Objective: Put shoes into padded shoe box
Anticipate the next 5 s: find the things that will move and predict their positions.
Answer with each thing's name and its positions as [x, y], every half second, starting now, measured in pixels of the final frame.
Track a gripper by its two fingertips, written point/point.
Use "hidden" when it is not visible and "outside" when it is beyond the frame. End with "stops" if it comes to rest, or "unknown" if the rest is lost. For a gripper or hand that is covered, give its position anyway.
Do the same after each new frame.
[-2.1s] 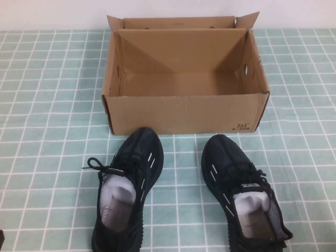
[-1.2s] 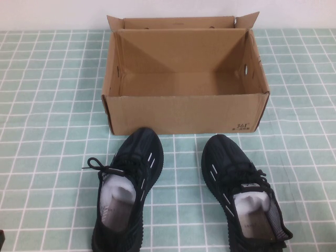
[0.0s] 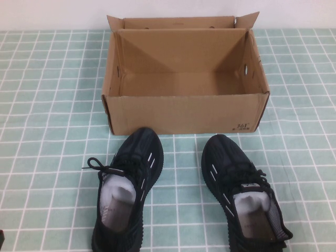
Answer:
black sneaker with tongue label: [243, 195] [243, 195] [243, 195] [243, 195] [243, 195] [226, 168] [205, 134] [184, 92] [169, 35] [177, 46] [182, 51]
robot's right gripper: outside outside outside [277, 152]/[277, 151] [235, 186]/[237, 157] [232, 162]/[232, 162] [220, 127]/[220, 127] outside outside outside outside

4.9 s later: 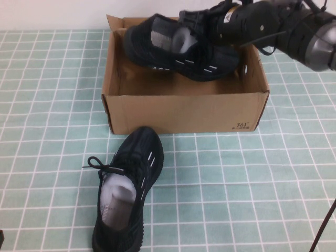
black sneaker with tongue label: [181, 50] [184, 56] [188, 63] [191, 69] stops
robot's right gripper: outside outside [187, 17]/[190, 17] outside outside outside outside outside outside outside outside

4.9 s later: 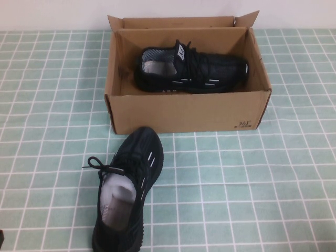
black sneaker with lace bow: [127, 191] [127, 191] [127, 191] [127, 191] [127, 191] [127, 191] [127, 191] [127, 191] [127, 191] [126, 191] [143, 154]
robot's left gripper: outside outside outside outside outside [3, 73]/[3, 73] [114, 134]/[120, 147] [101, 152]/[107, 179] [114, 158]/[118, 184] [122, 167]/[122, 171] [133, 141]/[133, 142]

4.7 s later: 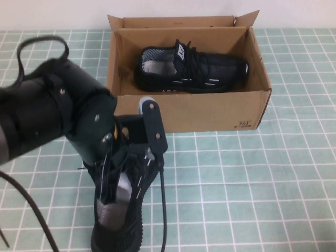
black sneaker with lace bow: [126, 191] [154, 129] [182, 68] [193, 47] [187, 60] [181, 71] [178, 81] [177, 85] [177, 85] [177, 86] [175, 87]
robot's left gripper: [118, 168]/[119, 169] [146, 106]/[146, 106] [175, 5]/[175, 5] [192, 7]/[193, 7] [199, 30]/[200, 30] [202, 50]/[203, 50] [201, 50]/[205, 50] [175, 27]/[192, 28] [131, 53]/[132, 53] [142, 89]/[143, 90] outside

